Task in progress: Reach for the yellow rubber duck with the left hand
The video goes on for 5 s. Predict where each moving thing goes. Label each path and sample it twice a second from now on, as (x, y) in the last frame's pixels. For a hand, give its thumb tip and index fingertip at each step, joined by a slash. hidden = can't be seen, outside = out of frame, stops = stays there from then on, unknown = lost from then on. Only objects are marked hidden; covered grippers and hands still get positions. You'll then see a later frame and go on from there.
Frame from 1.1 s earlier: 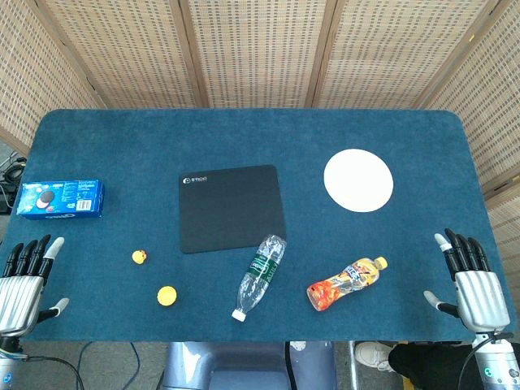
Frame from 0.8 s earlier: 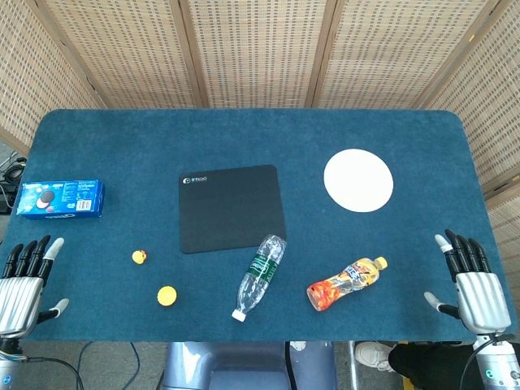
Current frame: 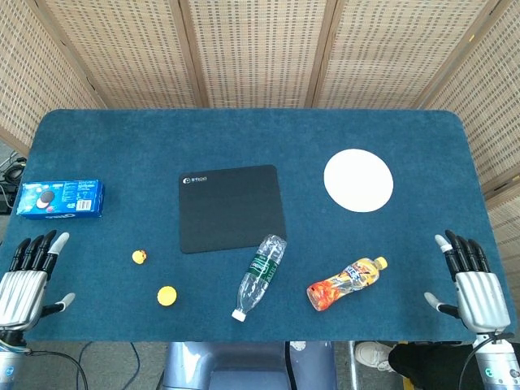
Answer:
yellow rubber duck: (139, 257) (139, 257) (139, 257) (139, 257) (139, 257) (139, 257) (139, 259) (137, 262) (142, 262) (153, 274) (163, 295)
left robot hand: (73, 295)/(67, 235) (89, 280)/(96, 235) (102, 268)/(112, 240) (114, 268)/(125, 242) (125, 267)/(136, 243) (130, 267)/(140, 246) (133, 269)/(143, 250) (133, 269)/(140, 254) (138, 268)/(145, 254) (149, 280)/(157, 266) (158, 300)/(168, 287)
right robot hand: (426, 294)/(437, 236) (427, 295)/(438, 237) (427, 294)/(440, 236) (429, 293)/(442, 235) (430, 291)/(443, 234) (432, 290)/(446, 232) stops

